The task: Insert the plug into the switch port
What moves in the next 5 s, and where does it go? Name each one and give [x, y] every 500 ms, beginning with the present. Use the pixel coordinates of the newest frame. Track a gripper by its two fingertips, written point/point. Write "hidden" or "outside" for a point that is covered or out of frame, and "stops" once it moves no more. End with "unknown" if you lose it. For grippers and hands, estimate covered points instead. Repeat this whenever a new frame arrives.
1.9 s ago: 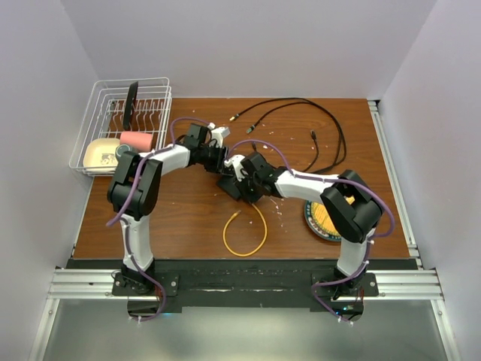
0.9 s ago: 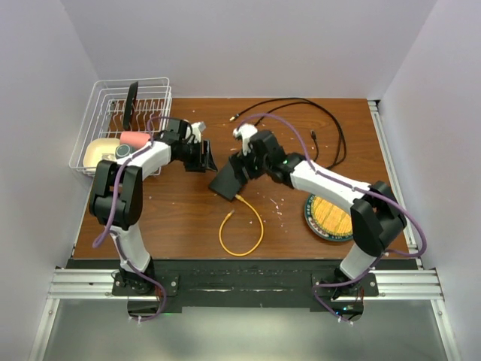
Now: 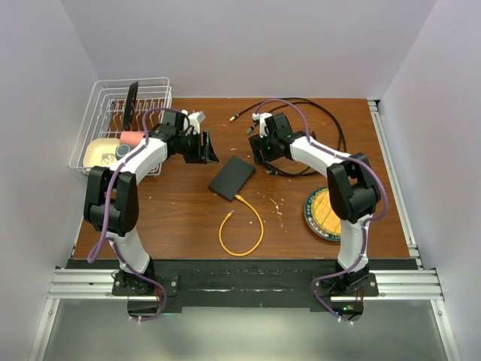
black ethernet cable: [296, 136] [296, 144] [296, 146] [296, 146] [296, 148] stops
robot's left gripper: [206, 162]/[217, 161] [210, 166]/[221, 165] [217, 155]/[228, 153] [244, 145]/[254, 142] [252, 144]/[261, 141] [233, 154]/[251, 149] [229, 158]/[247, 153] [228, 162]/[245, 157] [229, 163]/[246, 159] [229, 165]/[246, 160] [235, 160]/[249, 156]
robot's right gripper: [256, 161]/[271, 155] [263, 164]/[264, 163] [266, 157]/[268, 156] [264, 152]/[266, 151] [262, 153]/[264, 152] [264, 166]/[274, 162] [256, 182]/[268, 176] [259, 187]/[268, 181] [261, 182]/[268, 178] [265, 180]/[265, 180] [264, 173]/[264, 173]

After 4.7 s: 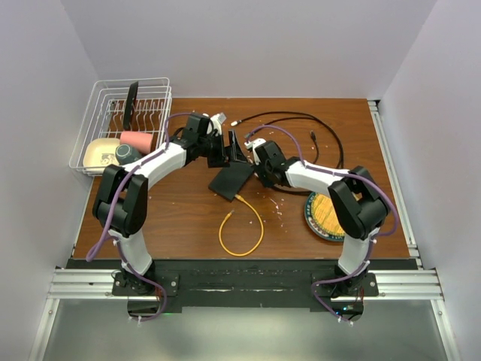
robot's left gripper: [229, 165]/[246, 160] [239, 159]/[252, 156] [234, 162]/[249, 159] [232, 164]/[247, 160] [235, 157]/[249, 155] [245, 161]/[257, 159] [252, 161]/[257, 160] [257, 162]/[258, 161] [258, 159]/[259, 159] [245, 154]/[257, 150] [229, 123]/[241, 126]
robot's right gripper: [266, 180]/[266, 180] [262, 173]/[266, 171] [260, 185]/[266, 181] [261, 182]/[261, 182] [255, 179]/[255, 178] [256, 175]/[256, 175] [257, 168]/[258, 168] [255, 167]/[265, 161] [250, 169]/[258, 163] [255, 168]/[256, 168] [250, 154]/[251, 154]

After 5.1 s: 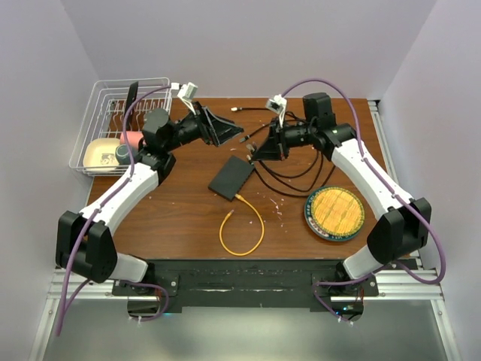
robot's left gripper: [234, 123]/[243, 129] [263, 135]/[267, 141] [266, 137]/[266, 138] [255, 124]/[256, 123] [253, 124]/[254, 124] [255, 126]/[255, 126] [255, 126]/[255, 126] [255, 126]/[255, 126] [224, 118]/[242, 111] [204, 137]/[226, 133] [209, 159]/[229, 156]
robot's right gripper: [253, 157]/[254, 156] [258, 150]/[258, 149] [260, 151]/[260, 147] [278, 124]/[301, 110] [256, 136]/[272, 126] [252, 139]/[263, 131] [255, 142]/[259, 138] [256, 138]/[257, 137] [257, 146]/[258, 146] [257, 165]/[258, 164] [254, 190]/[254, 189]

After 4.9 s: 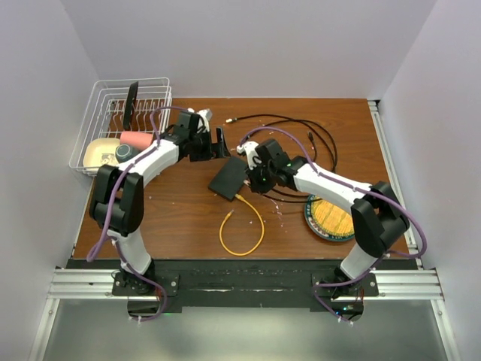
yellow ethernet cable: [241, 227] [241, 227] [241, 227] [241, 227] [241, 227] [240, 227] [236, 227] [233, 227] stops
robot's left gripper: [209, 158]/[229, 155] [214, 172]/[232, 169] [216, 175]/[233, 172] [217, 176]/[233, 173] [217, 176]/[232, 173] [219, 175]/[231, 173] [219, 174]/[233, 172] [220, 172]/[232, 171] [222, 173]/[229, 173] [223, 173]/[229, 173] [227, 172]/[232, 174]
robot's right gripper: [254, 189]/[255, 189] [256, 199]/[256, 199] [254, 198]/[254, 197] [251, 195]/[252, 194] stops

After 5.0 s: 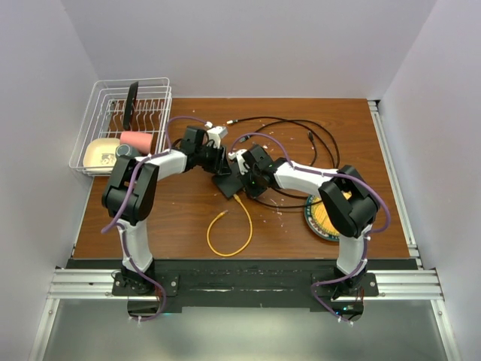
black network switch: [229, 178] [230, 181] [230, 186] stops
yellow ethernet cable: [230, 227] [234, 230] [242, 235] [247, 237] stops
robot's left gripper: [227, 172]/[233, 174] [226, 178]/[232, 180] [219, 185]/[229, 186] [201, 188]/[220, 186] [197, 160]/[217, 160] [200, 142]/[219, 143] [203, 144]/[221, 147] [203, 145]/[220, 146] [203, 146]/[221, 142] [234, 145]/[249, 141] [247, 148]/[258, 145]
robot's right gripper: [248, 194]/[248, 194] [249, 196]/[250, 196] [242, 196]/[245, 194] [235, 167]/[250, 156] [246, 148]/[262, 141] [247, 162]/[257, 157] [250, 168]/[258, 165] [253, 169]/[253, 169] [260, 165]/[260, 165] [262, 156]/[262, 156] [262, 155]/[262, 155]

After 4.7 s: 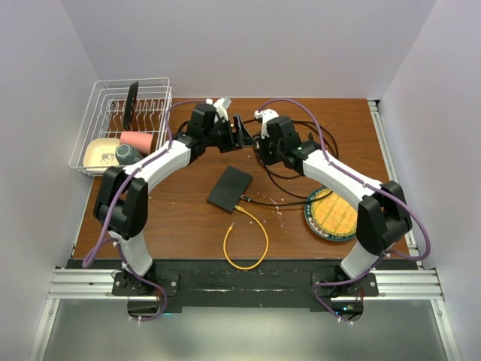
black ethernet cable: [292, 156] [292, 156] [292, 156] [291, 153] [291, 151] [291, 150] [291, 151] [291, 153] [292, 157] [294, 163] [293, 166]
robot's left gripper: [242, 146]/[255, 143] [250, 147]/[261, 144] [262, 143]/[263, 142] [252, 138]/[253, 138] [256, 122]/[257, 123] [257, 123]/[257, 124] [257, 123]/[257, 123] [257, 124]/[257, 125] [238, 113]/[253, 116] [215, 140]/[236, 142] [209, 170]/[230, 172]
robot's right gripper: [262, 156]/[262, 156] [260, 157]/[261, 157] [260, 155]/[261, 155] [265, 142]/[279, 139] [250, 143]/[257, 138] [253, 135]/[256, 133] [252, 135]/[256, 133] [252, 136]/[253, 135] [260, 147]/[260, 147] [262, 165]/[262, 164] [262, 182]/[262, 181]

